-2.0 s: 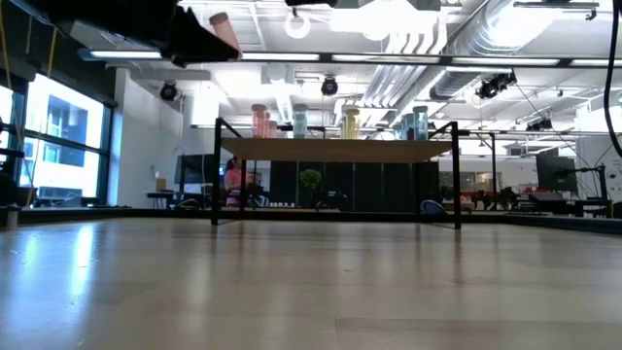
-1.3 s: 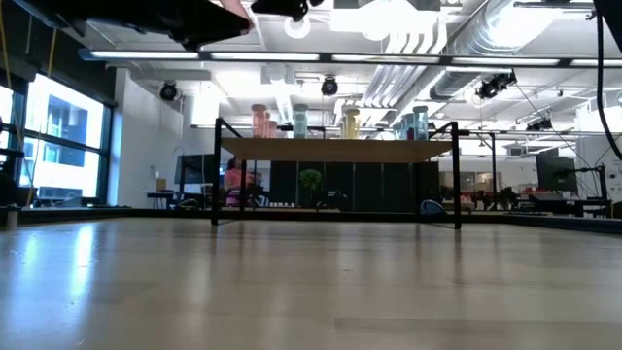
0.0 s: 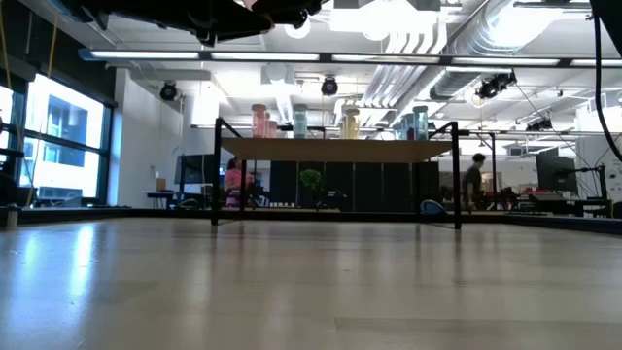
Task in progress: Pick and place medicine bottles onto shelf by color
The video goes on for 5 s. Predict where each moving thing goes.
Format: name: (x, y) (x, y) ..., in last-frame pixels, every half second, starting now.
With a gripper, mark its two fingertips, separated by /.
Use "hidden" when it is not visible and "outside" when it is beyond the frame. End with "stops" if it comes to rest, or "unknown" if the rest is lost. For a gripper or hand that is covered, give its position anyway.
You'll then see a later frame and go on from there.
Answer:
pink medicine bottle: (255, 10) (255, 11) (248, 52) (229, 138) (212, 219) stops
robot's left gripper: (269, 28)/(271, 26) (268, 30)/(270, 27) (266, 37)/(270, 33) (251, 64)/(256, 61) (226, 110)/(223, 112) (219, 153)/(208, 161) (216, 176)/(205, 186) (213, 190)/(199, 200) (192, 194)/(182, 203) (190, 204)/(183, 215) (195, 203)/(190, 212)
robot's right gripper: (256, 11)/(254, 20) (256, 16)/(255, 22) (257, 18)/(256, 24) (258, 14)/(258, 20) outside/(271, 6) outside outside outside outside outside/(312, 2) outside/(312, 2)

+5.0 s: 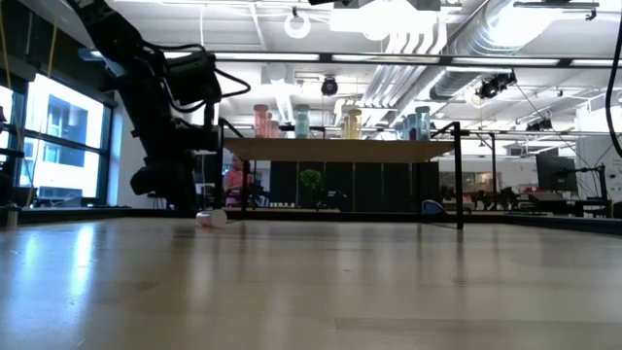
pink medicine bottle: (212, 219) (212, 219) (213, 215) (213, 208) stops
robot's left gripper: (195, 203)/(190, 212) (205, 197)/(204, 204) (203, 203)/(203, 206) (202, 207)/(203, 210) (193, 211)/(193, 214) (171, 221)/(171, 225) (182, 215)/(184, 218) (173, 224)/(180, 227) (175, 216)/(184, 219) (189, 205)/(196, 206) (187, 204)/(198, 204)

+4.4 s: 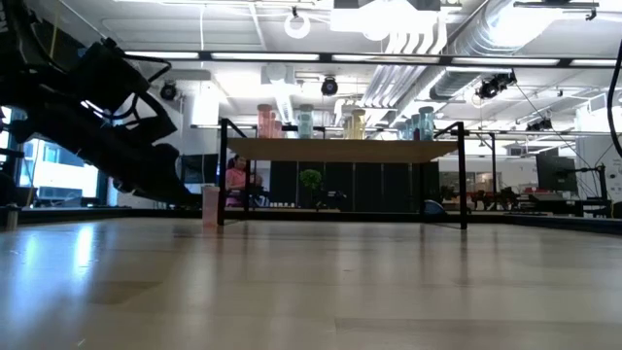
pink medicine bottle: (211, 206) (211, 206) (211, 206) (211, 206) (211, 206) (211, 206) (211, 206) (212, 206) (216, 189) (225, 147) (238, 114)
robot's left gripper: (189, 204)/(196, 205) (187, 204)/(197, 205) (191, 206)/(202, 207) (191, 207)/(202, 209) (196, 212)/(206, 215) (203, 220)/(214, 225) (209, 211)/(219, 216) (211, 213)/(216, 215) (222, 207)/(225, 207) (236, 160)/(237, 157) (245, 121)/(244, 116)
robot's right gripper: outside outside outside outside outside outside outside outside outside outside (344, 41)/(341, 51)

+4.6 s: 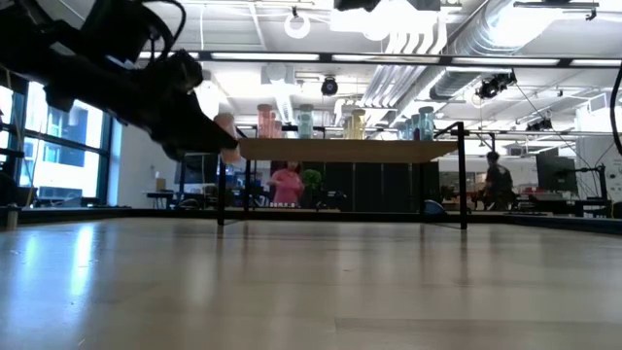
pink medicine bottle: (227, 138) (240, 108) (253, 78) (260, 60) (264, 47) (275, 35) (293, 32) (299, 45) (300, 50) stops
robot's left gripper: (236, 152)/(237, 148) (250, 115)/(250, 110) (268, 83)/(268, 79) (271, 74)/(270, 69) (278, 56)/(277, 50) (280, 49)/(279, 43) (304, 46)/(303, 41) (310, 56)/(309, 51) (311, 64)/(311, 58) (310, 64)/(310, 59) (309, 69)/(310, 60)
robot's right gripper: outside/(340, 8) (342, 49)/(339, 58) (333, 74)/(331, 85) (319, 75)/(318, 89) (300, 71)/(299, 85) (300, 65)/(298, 81) (299, 67)/(298, 82) (300, 66)/(298, 80) (301, 69)/(299, 81) stops

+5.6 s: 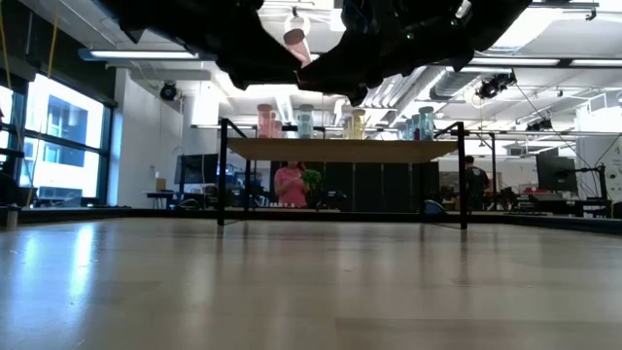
pink medicine bottle: (300, 56) (303, 71) (305, 94) (303, 109) (303, 109) (303, 109) (303, 108) (302, 103) (302, 101) (302, 102) (298, 104)
robot's left gripper: (301, 79)/(301, 67) (272, 80)/(270, 68) (266, 84)/(262, 66) (271, 86)/(269, 68) (282, 97)/(276, 78) (295, 105)/(290, 86) (298, 100)/(291, 80) (298, 99)/(292, 83) (301, 92)/(297, 82) (300, 93)/(296, 83) (295, 99)/(292, 89)
robot's right gripper: (301, 78)/(301, 84) (307, 89)/(307, 96) (309, 115)/(309, 122) (308, 127)/(309, 135) (309, 128)/(310, 136) (311, 127)/(311, 135) (311, 126)/(311, 134) (309, 120)/(308, 128) (309, 119)/(308, 127) (309, 118)/(308, 127) (307, 115)/(307, 132)

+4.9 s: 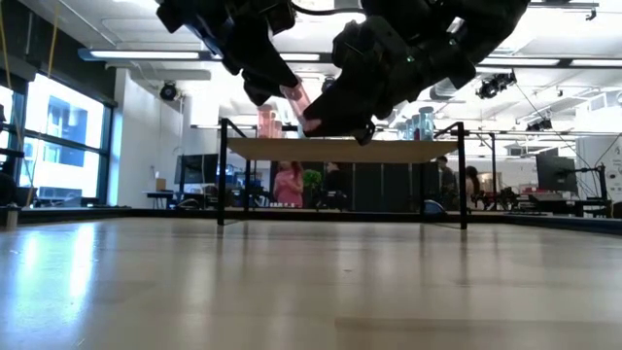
pink medicine bottle: (299, 104) (290, 106) (280, 88) (266, 63) (258, 66) (263, 87) (267, 103) (267, 116) (265, 122) stops
robot's left gripper: (298, 95)/(294, 85) (291, 102)/(287, 95) (277, 80)/(275, 73) (260, 61)/(261, 57) (252, 55)/(255, 53) (260, 77)/(264, 77) (266, 92)/(269, 91) (269, 106)/(271, 105) (268, 119)/(271, 118) (266, 122)/(268, 121) (263, 129)/(266, 127)
robot's right gripper: (307, 118)/(307, 133) (318, 98)/(317, 117) (331, 58)/(329, 78) (341, 48)/(339, 66) (342, 47)/(341, 64) (342, 47)/(342, 65) (344, 51)/(343, 69) stops

